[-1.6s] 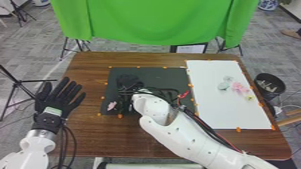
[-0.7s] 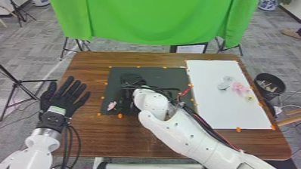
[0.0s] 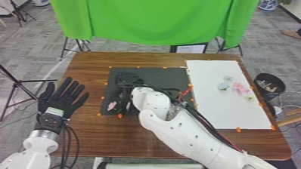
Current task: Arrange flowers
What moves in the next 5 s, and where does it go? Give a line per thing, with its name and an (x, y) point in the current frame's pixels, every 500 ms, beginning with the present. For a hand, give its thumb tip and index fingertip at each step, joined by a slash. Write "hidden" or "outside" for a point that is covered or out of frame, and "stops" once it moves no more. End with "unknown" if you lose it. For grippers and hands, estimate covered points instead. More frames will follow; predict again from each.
small yellow flower head: (250, 98) (250, 98) (250, 98) (250, 98) (250, 98) (250, 98) hidden hidden hidden (188, 79) (144, 82)
left robot hand: (87, 94)/(84, 85) (87, 93)/(83, 85) (88, 93)/(83, 84) (89, 93)/(84, 84) (87, 92)/(83, 84) (83, 93)/(78, 85) (78, 94)/(73, 85) (80, 94)/(75, 86) (82, 95)/(77, 86) (80, 94)/(75, 85) (87, 92)/(83, 83)
right robot hand: (123, 92)/(119, 89) (124, 92)/(120, 88) (125, 92)/(121, 88) (125, 92)/(121, 88) (135, 83)/(126, 78) (183, 77)/(168, 74) (235, 90)/(223, 90) (241, 96)/(234, 97) (248, 101)/(245, 105) (201, 86)/(197, 85) (148, 84)/(144, 83)

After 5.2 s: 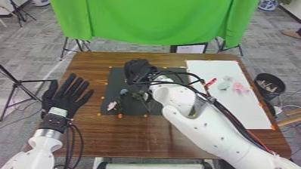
small yellow flower head: (128, 82) hidden (135, 92) stops
light blue flower head: (223, 86) (223, 86) (223, 86) (223, 86) hidden hidden (224, 86) (220, 85) (192, 85) (165, 85) (148, 86)
right robot hand: (132, 84)/(127, 83) (134, 88)/(130, 86) (137, 92)/(132, 90) (142, 92)/(136, 90) (191, 84)/(180, 83) (223, 88)/(215, 89) (229, 92)/(225, 88) (224, 92)/(220, 89) (197, 90)/(193, 88) (170, 89)/(165, 86) (165, 88)/(161, 85)

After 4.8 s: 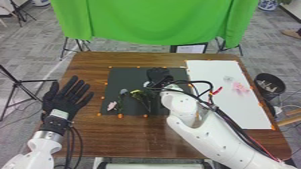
large pink flower head: (240, 88) (240, 88) (240, 88) (240, 88) (240, 89) (240, 90) (205, 87) (171, 84) (164, 87) (165, 91) (165, 92)
right robot hand: (153, 88)/(149, 85) (183, 88)/(178, 85) (212, 88)/(207, 85) (236, 88)/(230, 86) (238, 91)/(232, 91) (239, 93)/(234, 95) (206, 91)/(201, 91) (173, 88)/(168, 87) (168, 91)/(163, 89) (169, 95)/(165, 91) (188, 86)/(181, 84)

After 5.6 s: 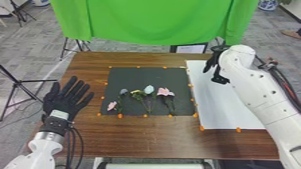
pale gray-green flower head: hidden hidden hidden (223, 84) (210, 87) (188, 98) (179, 103) stops
left robot hand: (93, 94)/(89, 85) (94, 93)/(90, 85) (95, 92)/(91, 84) (95, 92)/(91, 84) (95, 92)/(91, 84) (96, 93)/(92, 84) (96, 95)/(92, 87) (95, 96)/(91, 88) (84, 91)/(79, 84) (66, 83)/(58, 77) (59, 84)/(51, 78)
right robot hand: (215, 73)/(204, 72) (223, 80)/(214, 81) (227, 84)/(221, 85) (226, 88)/(221, 89) (212, 90)/(206, 92) (192, 99)/(186, 99) (185, 106)/(177, 102) (188, 101)/(174, 97) (196, 82)/(186, 77) (206, 56)/(209, 49) (211, 62)/(214, 55)

